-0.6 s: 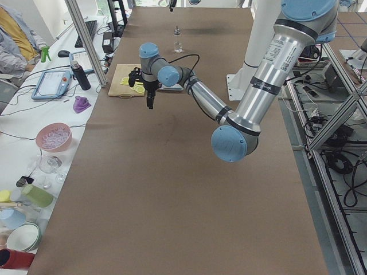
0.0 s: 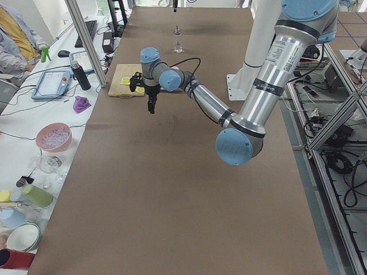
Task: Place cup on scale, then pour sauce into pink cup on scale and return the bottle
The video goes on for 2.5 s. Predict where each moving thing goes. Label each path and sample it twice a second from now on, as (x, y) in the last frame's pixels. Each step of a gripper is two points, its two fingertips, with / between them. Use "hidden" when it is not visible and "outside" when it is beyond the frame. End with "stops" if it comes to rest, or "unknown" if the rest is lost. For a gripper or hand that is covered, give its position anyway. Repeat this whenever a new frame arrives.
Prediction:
robot's left gripper: (152, 113)/(155, 101) (146, 135)/(152, 122) (147, 171)/(156, 156) (152, 186)/(160, 170) (157, 189)/(164, 171) (163, 192)/(169, 174)
robot's right gripper: (175, 11)/(175, 6) (176, 4)/outside stops

